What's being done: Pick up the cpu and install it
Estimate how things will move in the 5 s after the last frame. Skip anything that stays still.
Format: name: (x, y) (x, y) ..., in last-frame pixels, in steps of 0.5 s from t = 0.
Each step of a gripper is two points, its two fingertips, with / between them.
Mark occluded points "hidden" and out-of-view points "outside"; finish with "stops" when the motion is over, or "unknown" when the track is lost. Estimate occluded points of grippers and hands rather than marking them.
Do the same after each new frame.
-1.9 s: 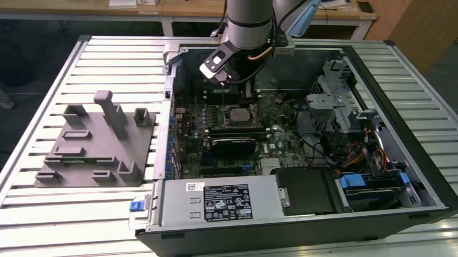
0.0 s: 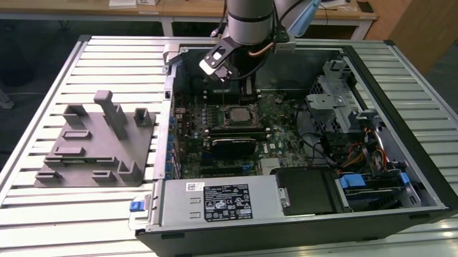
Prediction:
gripper: (244, 108)/(244, 108) (244, 105)/(244, 104) (245, 102)/(245, 102) (245, 102)/(245, 101) (249, 102)/(249, 101) (257, 101)/(257, 101) (265, 101)/(265, 101) (273, 101)/(273, 101) (279, 101)/(279, 101) (282, 102)/(282, 102) (282, 105)/(282, 105)

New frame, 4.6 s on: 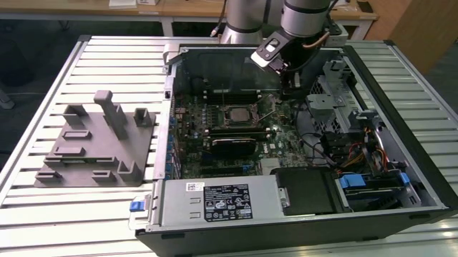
gripper: (282, 103)/(282, 103) (282, 105)/(282, 105) (282, 107)/(282, 107) (281, 108)/(281, 108) (281, 108)/(281, 108) (278, 108)/(278, 108) (274, 108)/(274, 108) (270, 108)/(270, 108) (265, 108)/(265, 108) stops

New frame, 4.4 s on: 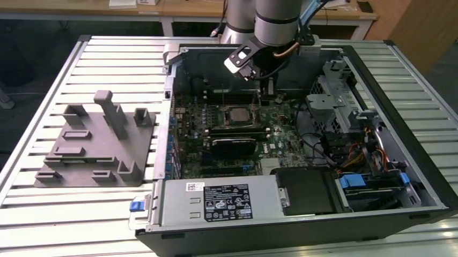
metal CPU socket lever: (258, 114) (258, 114) (257, 114) (256, 114) (256, 114) (255, 114) (255, 114) (254, 114) (252, 115) stops
gripper: (263, 108)/(263, 108) (262, 109)/(262, 108) (261, 109)/(261, 108) (260, 109)/(260, 109) (259, 109)/(259, 109) (257, 109)/(257, 109) (257, 109)/(257, 109) (254, 110)/(254, 110) (251, 112)/(251, 112) (247, 113)/(247, 113) (245, 113)/(245, 113)

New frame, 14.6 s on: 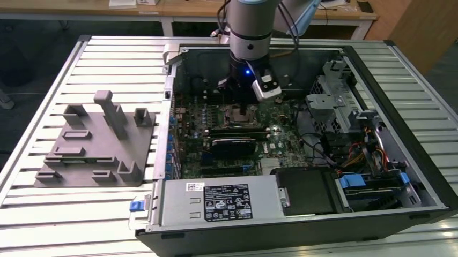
gripper: (242, 115)/(242, 115) (239, 116)/(239, 116) (236, 116)/(236, 116) (233, 117)/(232, 117) (230, 118)/(229, 118) (229, 119)/(228, 119) (228, 119)/(228, 119) (228, 119)/(228, 119) (228, 119)/(228, 119) (228, 118)/(228, 118) (229, 115)/(228, 115)

